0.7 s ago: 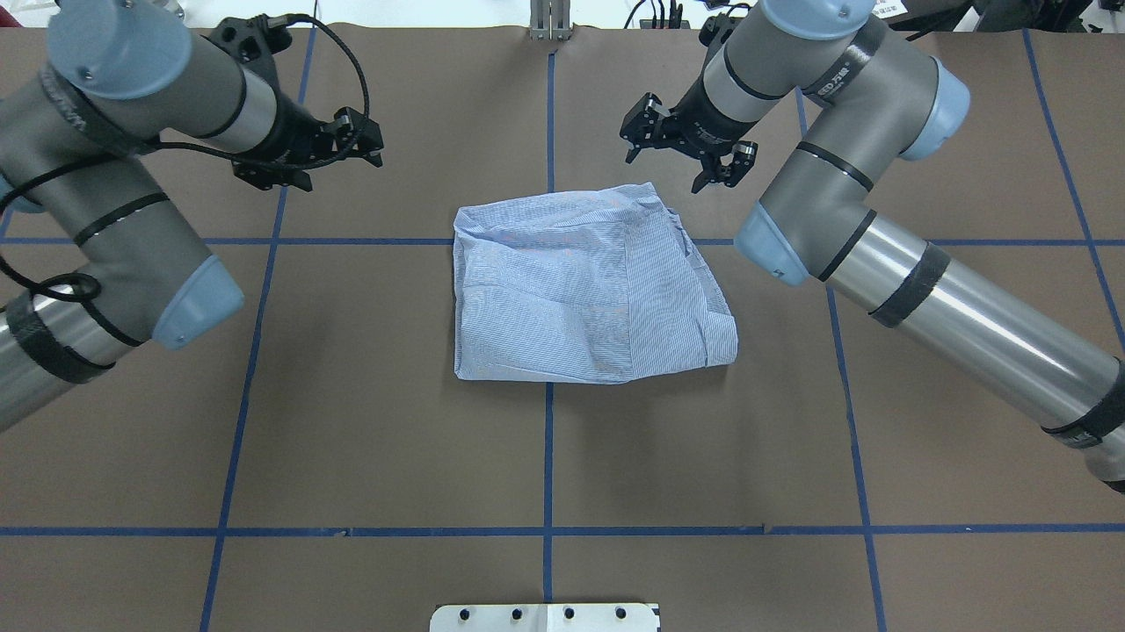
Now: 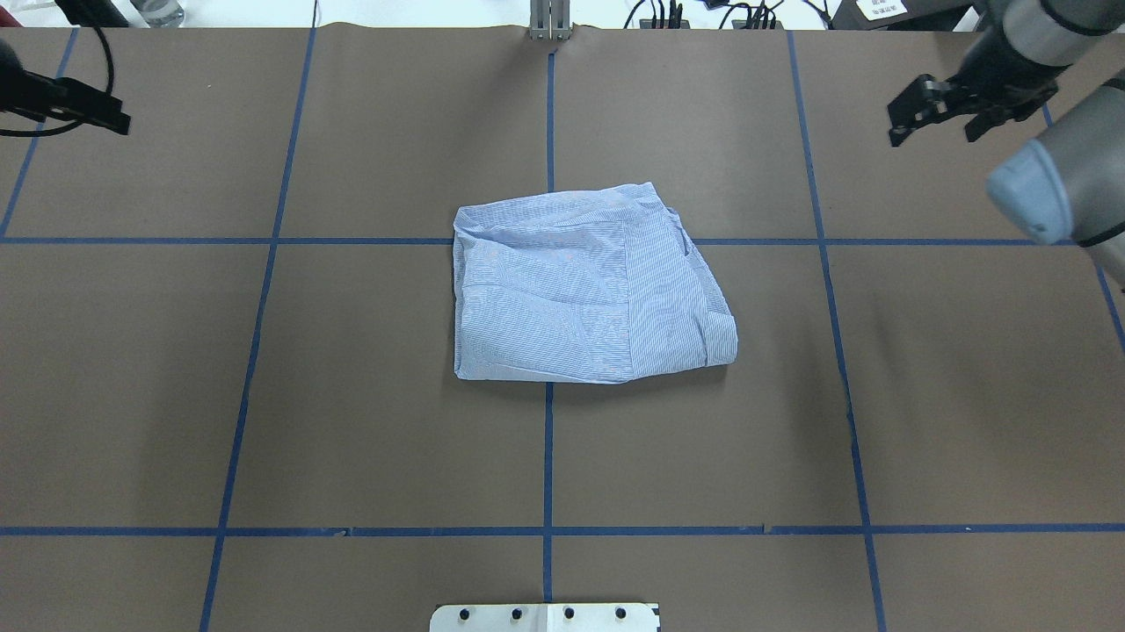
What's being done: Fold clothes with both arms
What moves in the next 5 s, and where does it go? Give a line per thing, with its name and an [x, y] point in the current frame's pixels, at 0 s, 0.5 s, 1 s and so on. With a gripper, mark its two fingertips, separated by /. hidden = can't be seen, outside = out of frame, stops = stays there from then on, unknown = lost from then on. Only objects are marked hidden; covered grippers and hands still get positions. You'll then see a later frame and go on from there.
robot's left gripper: [48, 116]/[124, 129] outside outside outside outside outside outside stops
robot's right gripper: [890, 142]/[961, 138] outside outside outside outside outside outside outside outside stops

